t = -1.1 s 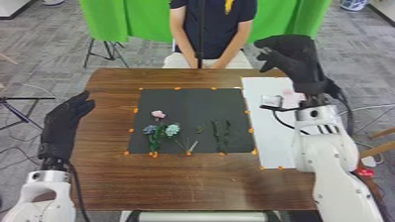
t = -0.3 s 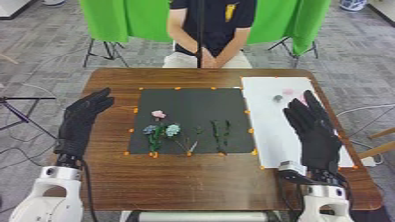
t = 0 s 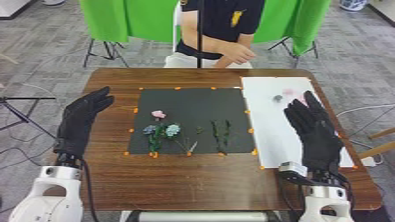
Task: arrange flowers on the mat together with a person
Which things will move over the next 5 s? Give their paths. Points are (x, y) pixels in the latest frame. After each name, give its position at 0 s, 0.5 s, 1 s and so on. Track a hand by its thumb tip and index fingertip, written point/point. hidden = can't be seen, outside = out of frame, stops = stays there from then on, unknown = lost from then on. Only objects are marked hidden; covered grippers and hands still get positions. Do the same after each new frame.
small blue-grey flower: (278, 99) (277, 99) (195, 125) stops
large pink lily: (307, 101) (307, 101) (307, 101) (307, 101) (307, 101) (307, 101) (307, 101) (307, 101) (307, 101) (305, 100) (295, 90)
left robot hand: (113, 99)/(109, 88) (112, 99)/(106, 89) (108, 99)/(103, 88) (106, 99)/(102, 88) (105, 99)/(100, 89) (104, 99)/(99, 89) (103, 99)/(98, 89) (102, 99)/(97, 88) (101, 99)/(96, 88) (101, 99)/(95, 88) (98, 100)/(93, 89)
right robot hand: (285, 110)/(294, 100) (286, 111)/(294, 101) (286, 112)/(294, 102) (285, 113)/(292, 103) (283, 114)/(290, 106) (322, 116)/(319, 100) (315, 105)/(324, 91) (305, 98)/(320, 89) (300, 100)/(313, 93) (301, 102)/(307, 95) (294, 92)/(299, 84)
human hand on the left: (250, 60)/(256, 56) (273, 98)/(280, 99) (197, 122)/(193, 124) (244, 82)/(239, 85) (227, 54)/(228, 59) outside outside outside outside outside outside

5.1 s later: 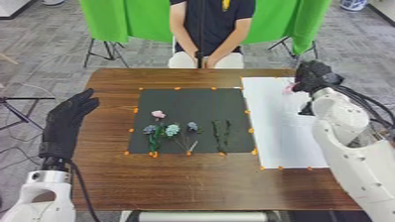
large pink lily: (293, 88) (246, 94) (218, 101) (220, 110) (220, 116) (218, 120) stops
left robot hand: (98, 100)/(93, 89) (99, 99)/(95, 89) (101, 98)/(96, 88) (101, 98)/(96, 87) (101, 98)/(96, 88) (100, 99)/(95, 89) (102, 100)/(97, 89) (104, 100)/(99, 89) (105, 100)/(101, 90) stops
right robot hand: (293, 89)/(297, 82) (248, 97)/(248, 89) (220, 105)/(218, 96) (221, 114)/(220, 104) (221, 117)/(220, 108) (222, 116)/(218, 109) (244, 111)/(244, 103) (266, 107)/(269, 98) (282, 105)/(288, 97) (276, 113)/(281, 107) (275, 113)/(281, 107)
human hand on the left: outside outside outside outside outside outside outside outside outside (229, 68)/(229, 73) (276, 95)/(283, 98)

